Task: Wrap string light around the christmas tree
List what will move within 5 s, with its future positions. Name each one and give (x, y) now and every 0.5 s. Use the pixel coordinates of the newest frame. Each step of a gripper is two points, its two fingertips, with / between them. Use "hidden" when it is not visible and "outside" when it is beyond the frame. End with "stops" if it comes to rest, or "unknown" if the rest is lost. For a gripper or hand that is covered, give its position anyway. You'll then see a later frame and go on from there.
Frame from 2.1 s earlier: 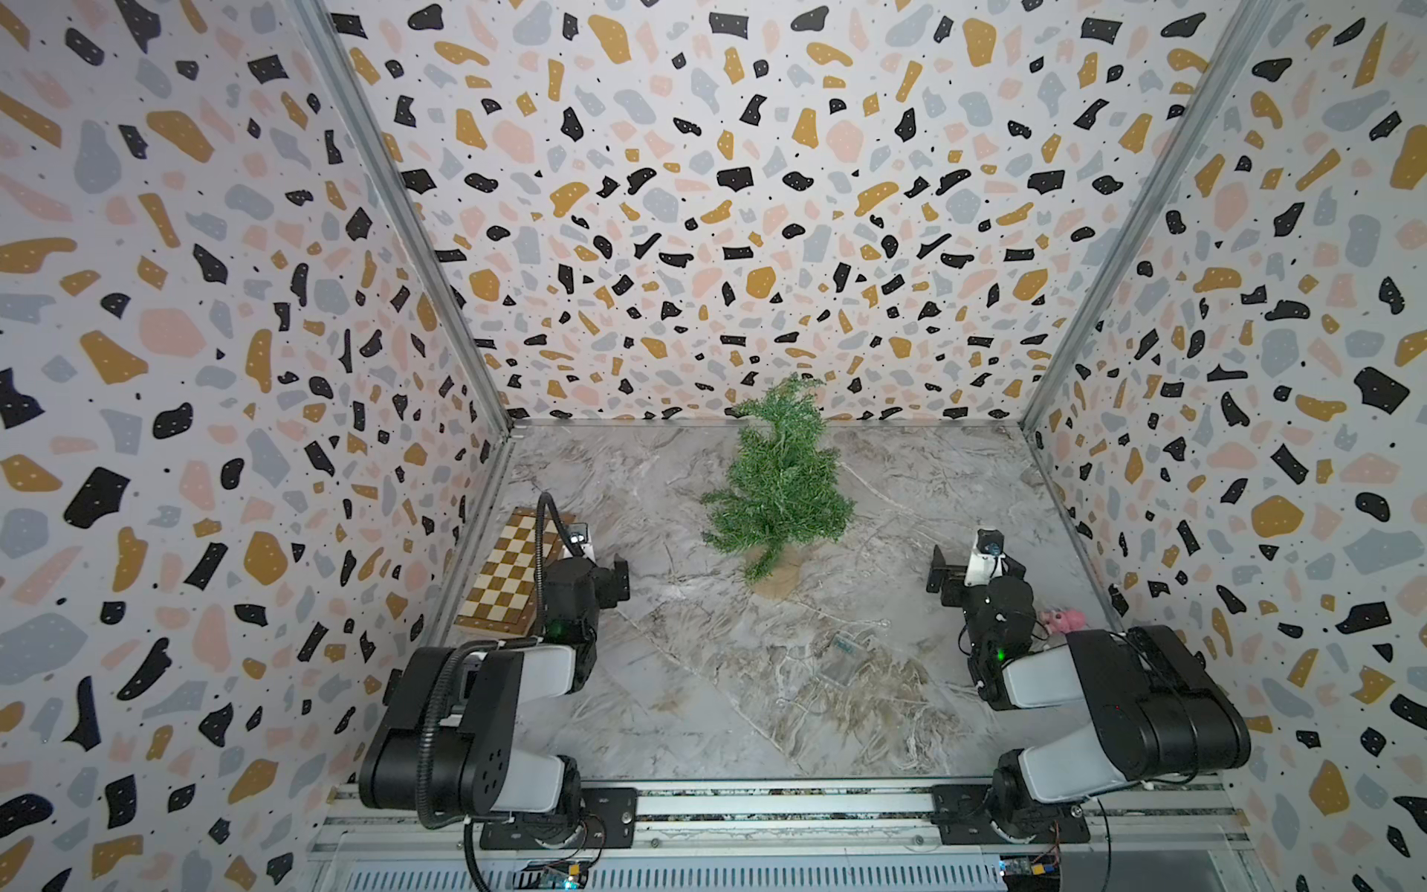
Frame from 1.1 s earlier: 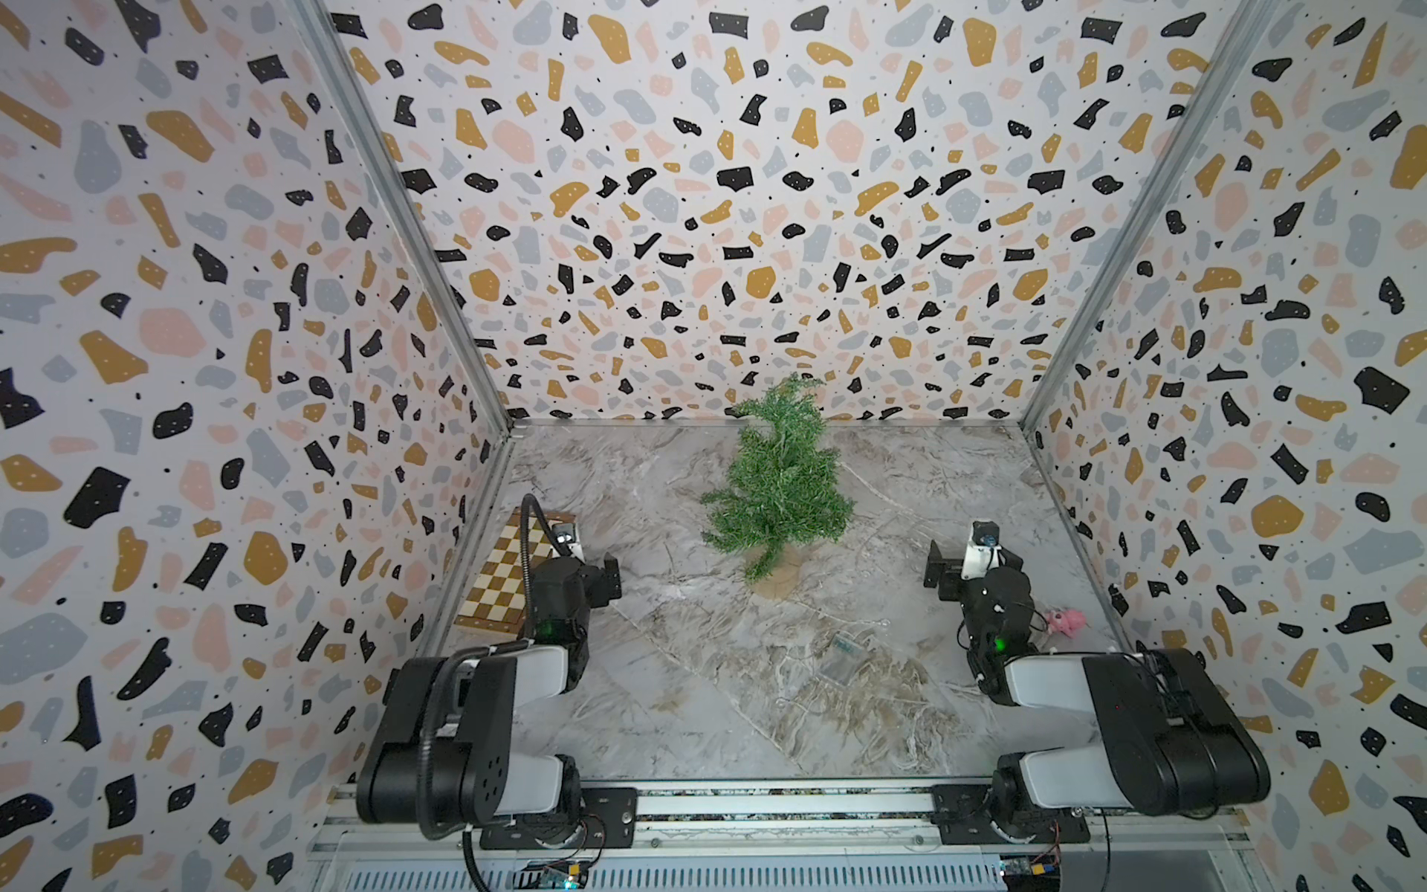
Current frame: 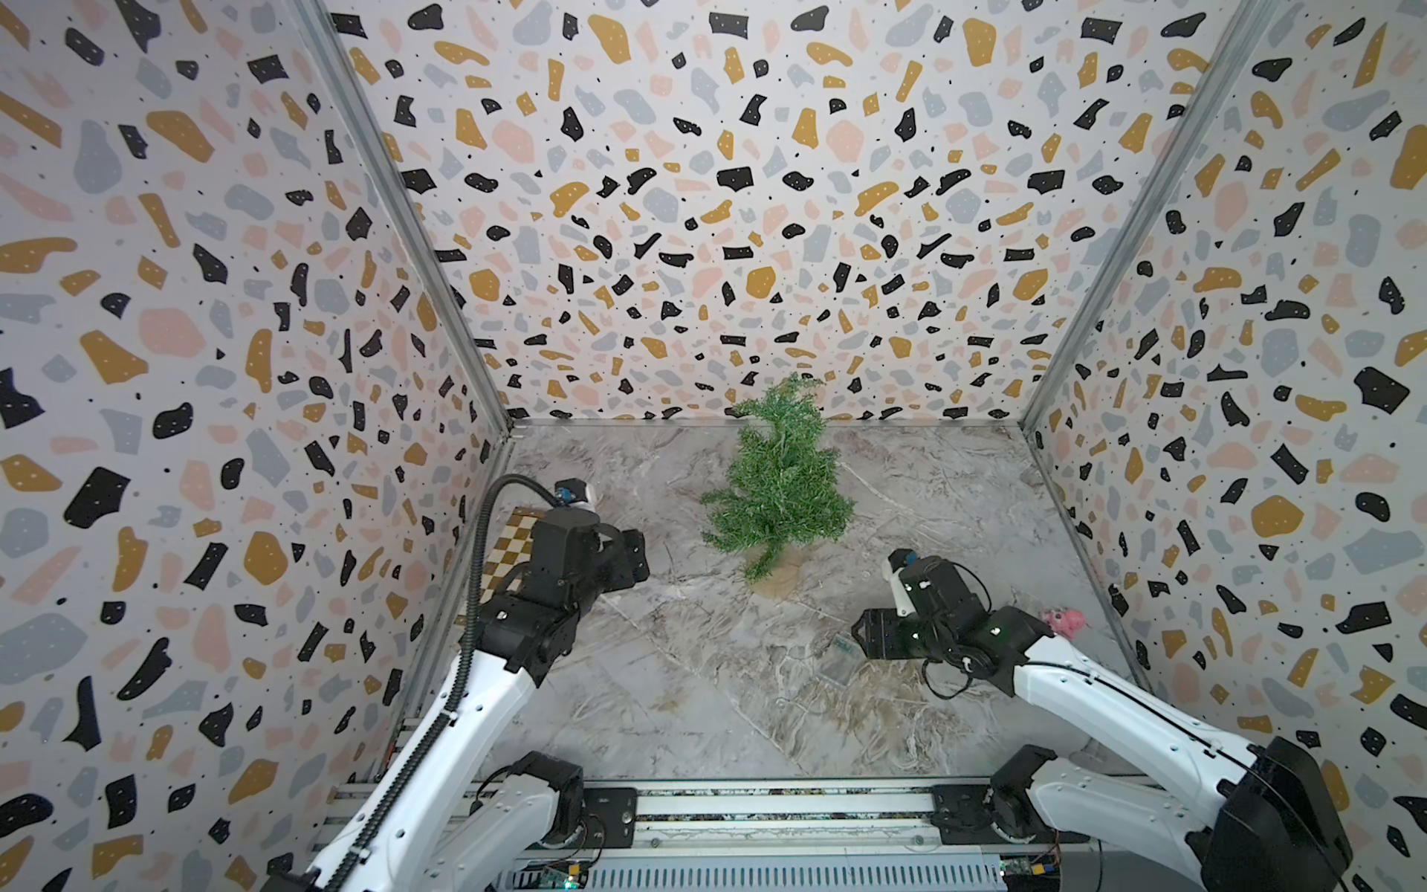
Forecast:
robot's left gripper: (589, 549)/(641, 539) (652, 586)/(691, 587) (675, 599)/(713, 602) (676, 603)/(714, 606) (675, 602)/(712, 605) (684, 592)/(721, 598) (703, 597)/(738, 605) (702, 599)/(738, 606) (701, 598)/(737, 605) (699, 596)/(735, 603) (694, 578)/(731, 588)
robot's right gripper: (854, 632)/(891, 632) (881, 620)/(917, 627) (918, 553)/(953, 570) (856, 555)/(888, 564) (854, 564)/(867, 567) (865, 515)/(873, 517) (849, 564)/(873, 564) (850, 567)/(862, 567) (848, 573)/(862, 571) (855, 580)/(862, 579) (856, 529)/(857, 529)

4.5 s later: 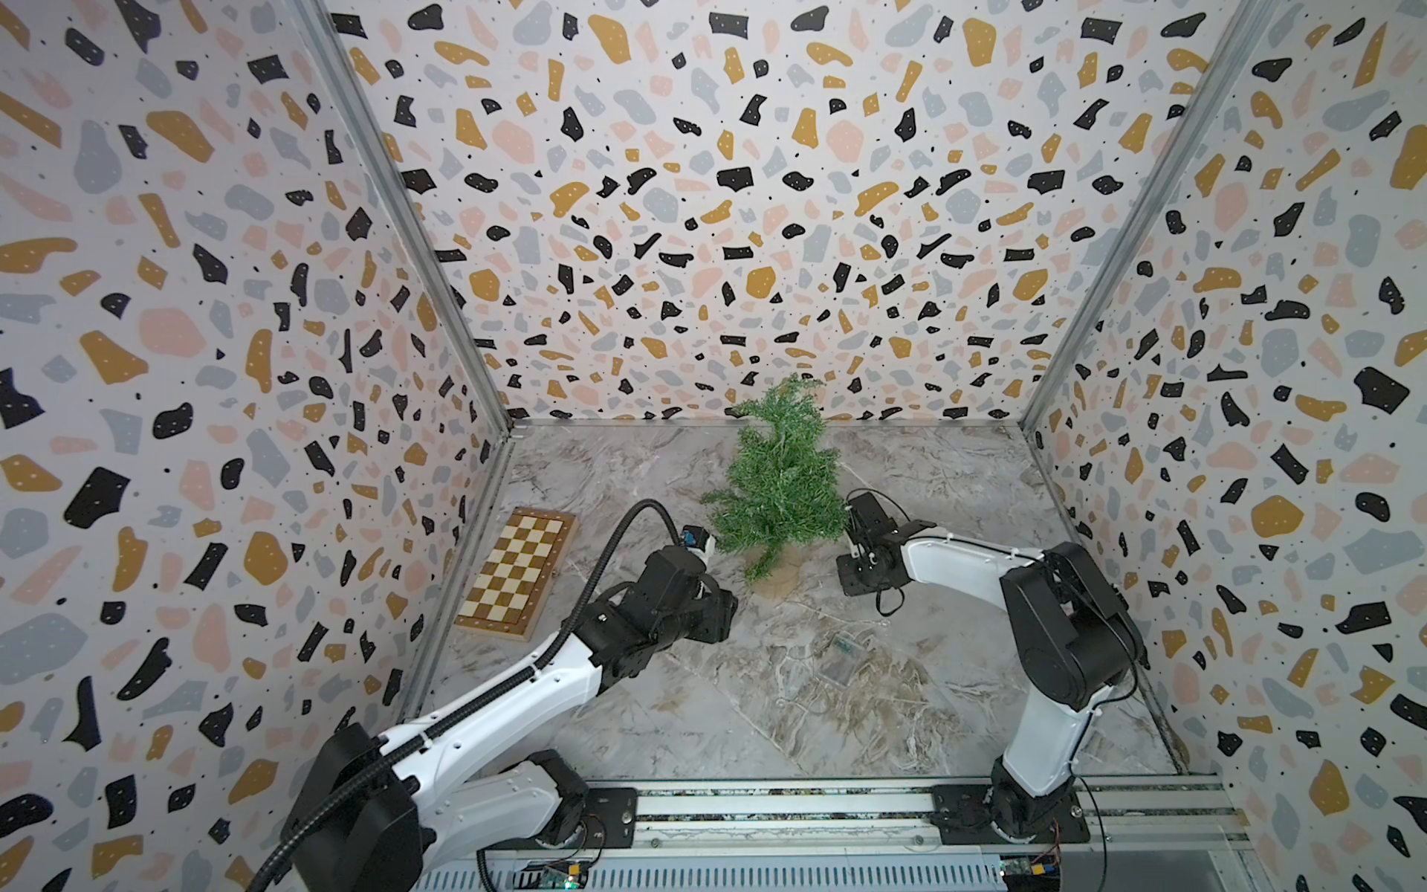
clear string light: (830, 656) (838, 653) (840, 655) (842, 652) (843, 651) (845, 648) (850, 629) (853, 614) (856, 613) (850, 613) (837, 611)
robot's left gripper: (699, 596)/(735, 603) (694, 578)/(731, 588) (737, 613)/(771, 626) (740, 613)/(775, 626) (734, 604)/(771, 619) (726, 596)/(763, 613) (716, 547)/(768, 576) (778, 530)/(828, 572) (828, 474)/(879, 521) (886, 466)/(892, 471) (852, 427)/(860, 435)
robot's right gripper: (855, 580)/(862, 579) (856, 529)/(857, 529) (886, 591)/(912, 593) (907, 557)/(936, 564) (890, 560)/(918, 563) (886, 533)/(887, 533) (915, 395)/(916, 395) (902, 372)/(902, 372) (900, 373)/(900, 373) (883, 396)/(883, 396) (885, 481)/(903, 484)

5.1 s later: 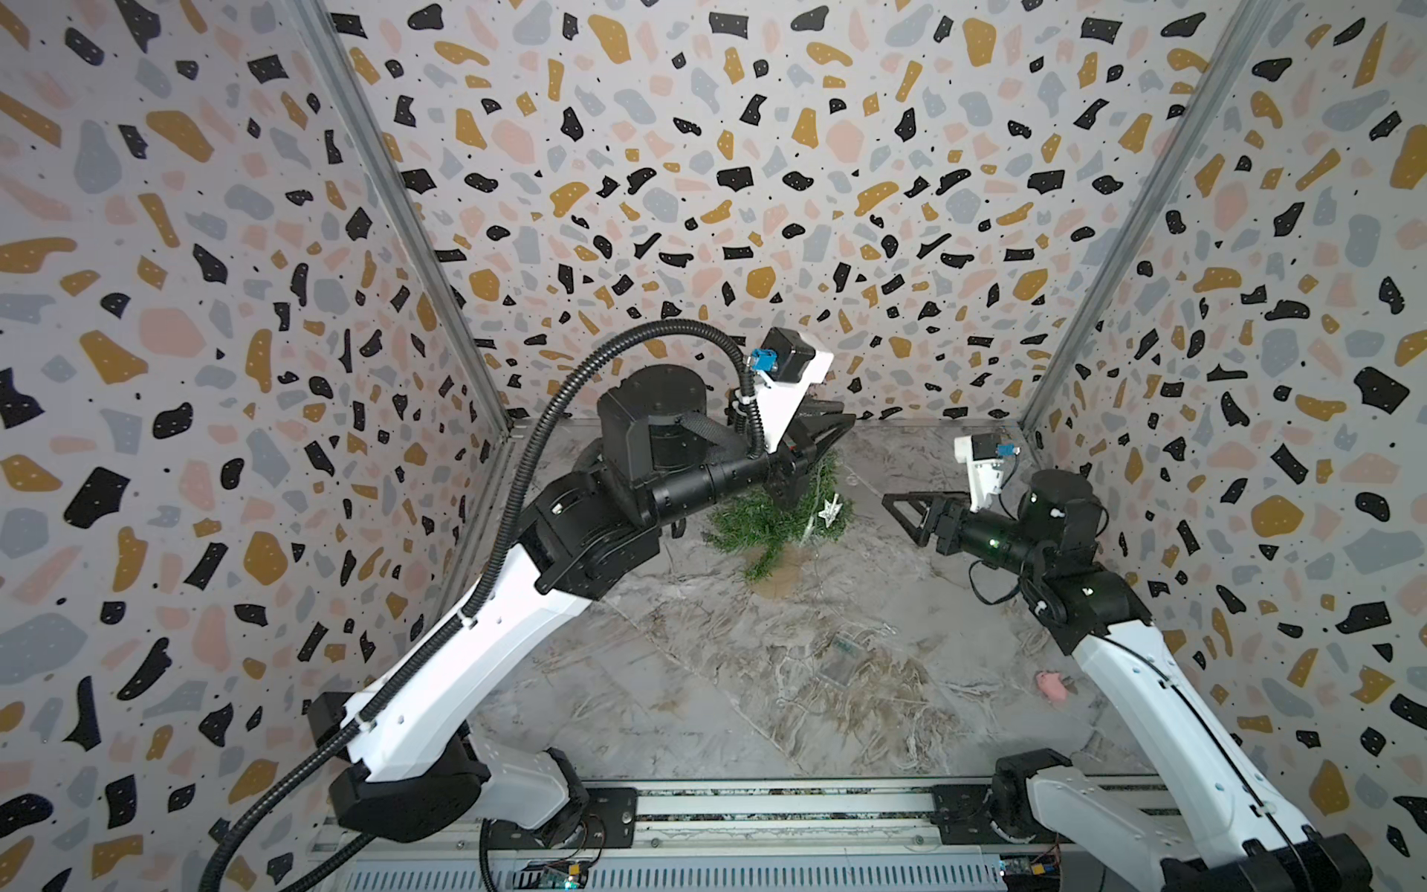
clear string light: (834, 611) (827, 615) (814, 611) (800, 607) (803, 591) (807, 604) (809, 622) (809, 624) (806, 623) (789, 626) (776, 623)
robot's left gripper: (848, 415)/(856, 423) (819, 405)/(827, 413) (784, 388)/(793, 397) (691, 364)/(702, 370) (642, 417)/(660, 423) (707, 495)/(741, 517) (724, 489)/(760, 519) (744, 492)/(749, 497) (707, 467)/(713, 472) (714, 431)/(721, 436) (711, 429)/(718, 434)
robot's right gripper: (883, 500)/(905, 498) (814, 612)/(843, 579) (799, 599)/(826, 564) (816, 558)/(817, 558) (817, 407)/(818, 406) (733, 432)/(733, 432) (697, 460)/(697, 460) (681, 472)/(688, 460) (814, 473)/(837, 449) (802, 603)/(829, 566) (749, 621)/(773, 584)

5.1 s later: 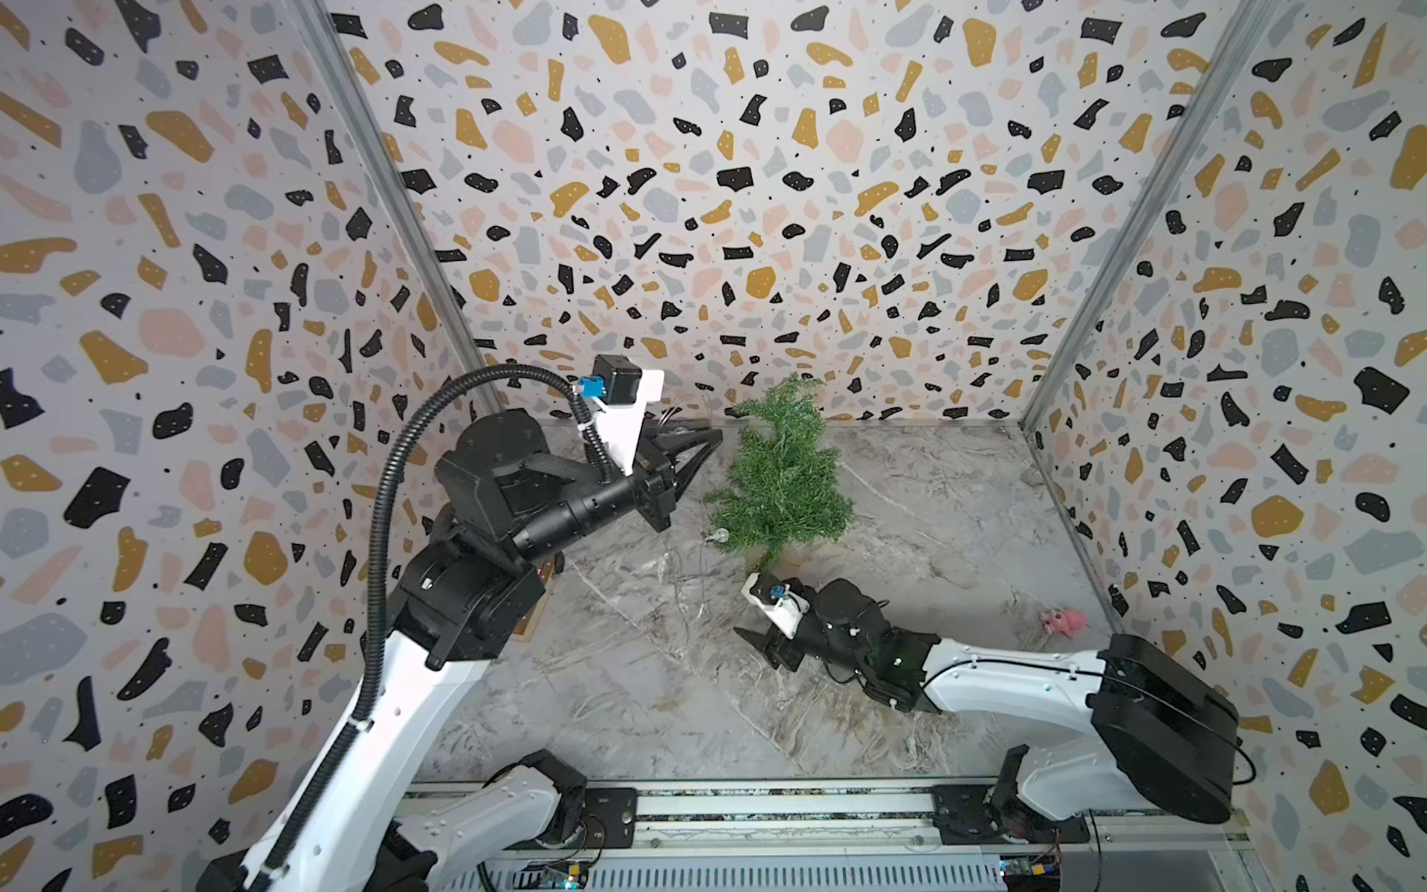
clear string light: (774, 622) (767, 618) (758, 613) (768, 583) (775, 565) (779, 552) (780, 544) (785, 535) (789, 529) (786, 513) (788, 508)
robot's left gripper: (712, 427)/(718, 433) (703, 425)/(710, 431) (656, 407)/(665, 412) (535, 366)/(547, 368) (550, 346)/(562, 348) (526, 339)/(538, 340) (545, 331)/(557, 332) (593, 334)/(603, 336) (635, 303)/(643, 305) (641, 256)/(650, 259) (638, 217)/(648, 219)
robot's right gripper: (736, 628)/(759, 590) (689, 607)/(710, 575) (695, 578)/(696, 577) (753, 461)/(754, 460) (740, 374)/(740, 373) (672, 344)/(673, 343) (683, 292)/(684, 291) (775, 250)/(776, 250) (822, 320)/(822, 320) (888, 280)/(889, 279) (923, 299)/(924, 298)

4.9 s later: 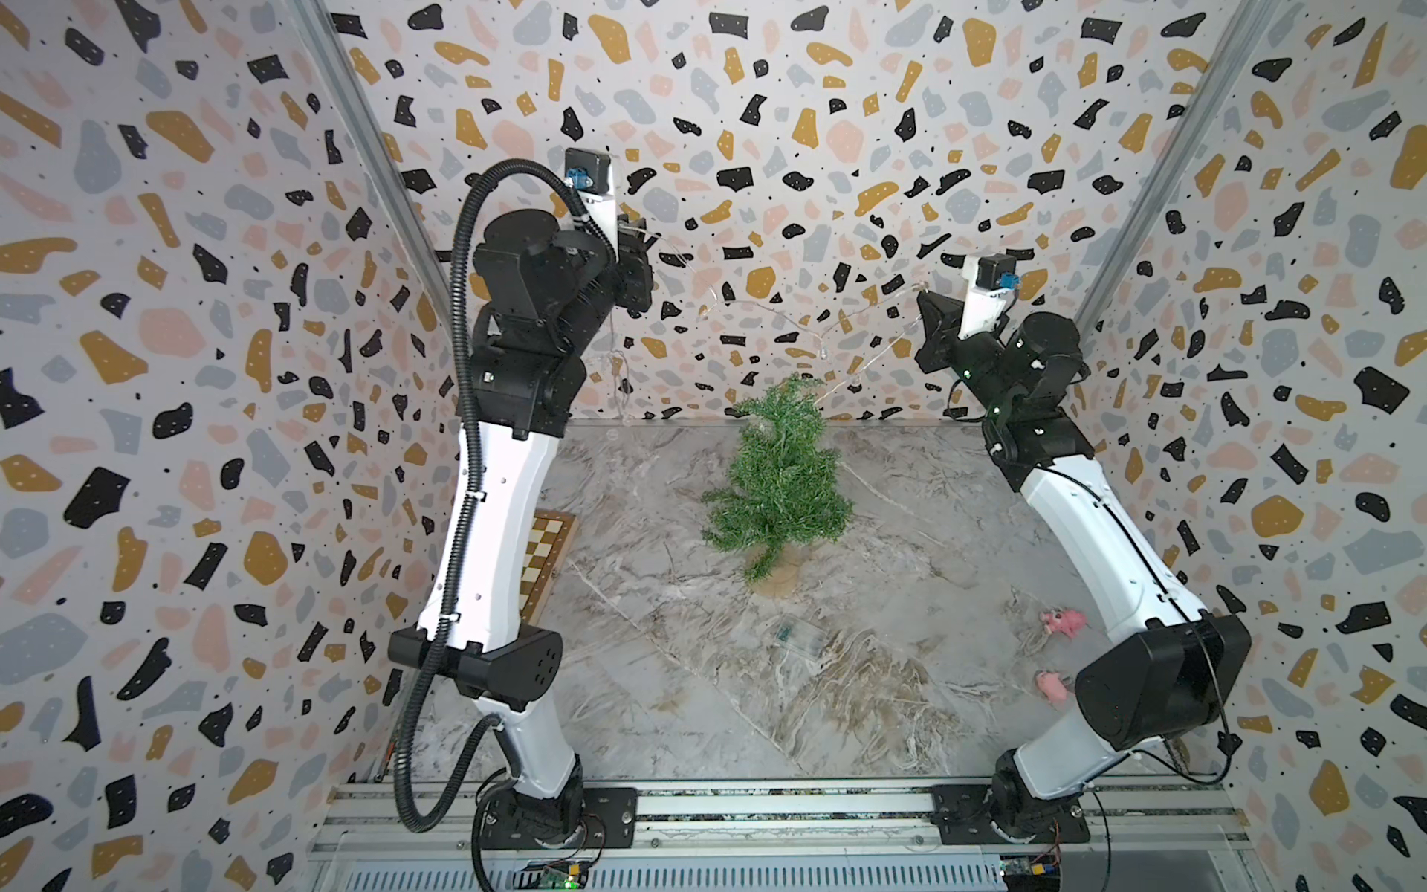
clear string light: (787, 506) (789, 513) (789, 531) (782, 540) (777, 542) (774, 541) (775, 538) (778, 535) (783, 531) stops
robot's left gripper: (638, 222)/(648, 224) (630, 209)/(641, 212) (643, 353)/(652, 358) (583, 379)/(594, 383) (548, 399)/(559, 400) (530, 419)/(541, 420) (545, 433)/(554, 433) (585, 400)/(593, 401) (614, 365)/(622, 365) (670, 315)/(676, 315) (730, 279)/(736, 280)
robot's right gripper: (920, 295)/(921, 295) (947, 314)/(948, 314) (930, 393)/(938, 392) (873, 452)/(880, 449) (854, 486)/(864, 480) (835, 493)/(859, 479) (833, 479)/(859, 466) (864, 462)/(890, 455) (901, 446)/(928, 444) (873, 376)/(897, 373) (837, 368)/(860, 357)

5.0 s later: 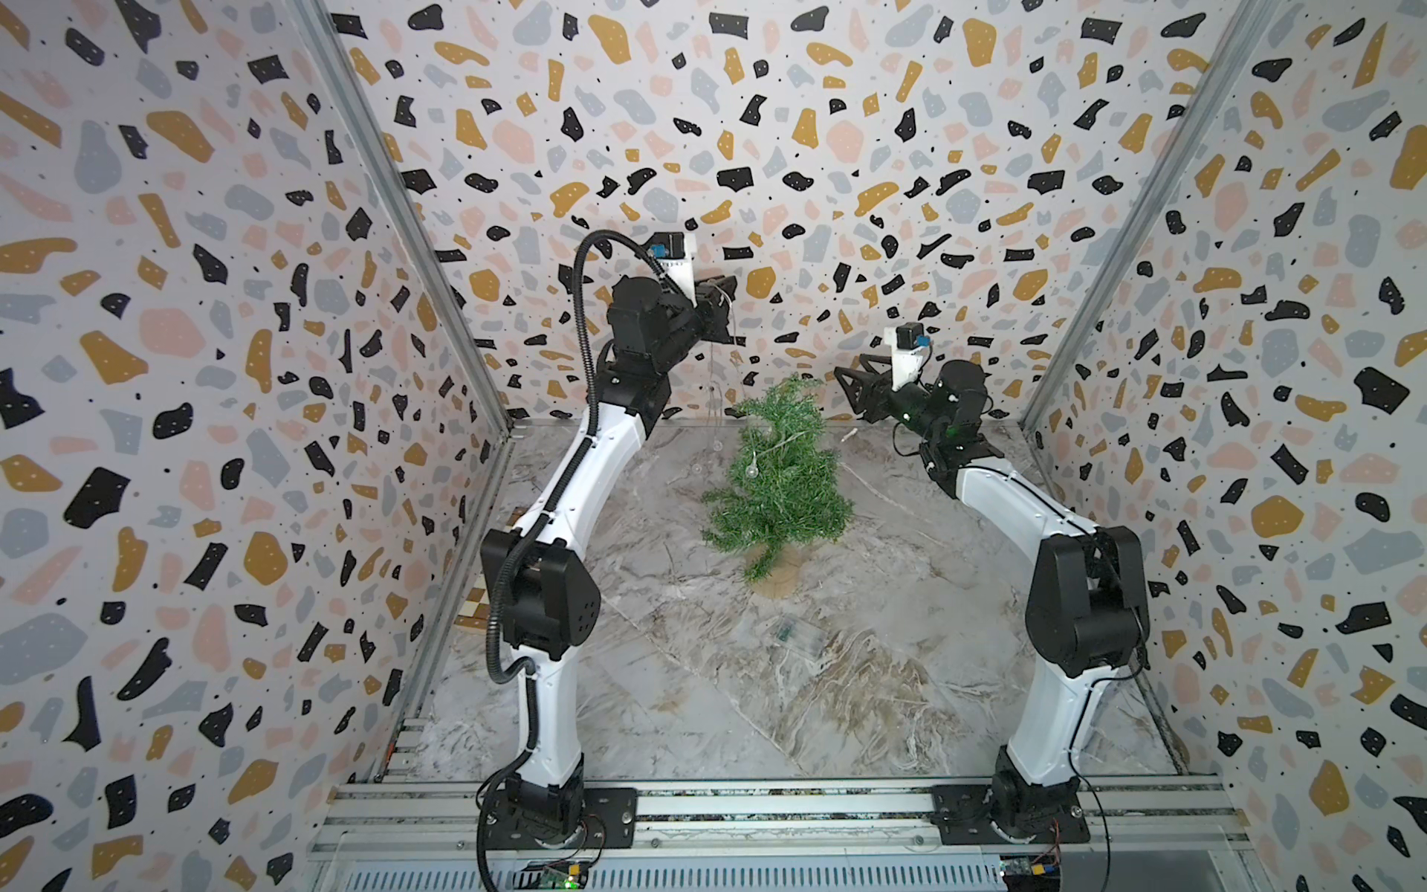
robot's left gripper: (730, 279)/(736, 280) (751, 274)/(757, 275) (782, 275)/(788, 276) (783, 271)/(788, 272) (749, 304)/(754, 304) (745, 300)/(751, 300) (751, 331)/(756, 332) (749, 345)/(754, 345) (748, 371)/(767, 373) (712, 396)/(735, 397) (665, 404)/(693, 404)
robot's right gripper: (837, 368)/(860, 357) (804, 376)/(821, 357) (748, 400)/(763, 367) (771, 374)/(773, 372) (834, 334)/(834, 334) (831, 326)/(833, 324) (850, 324)/(851, 324) (873, 331)/(874, 331) (909, 337)/(913, 337) (937, 350)/(942, 350) (937, 389)/(951, 390)

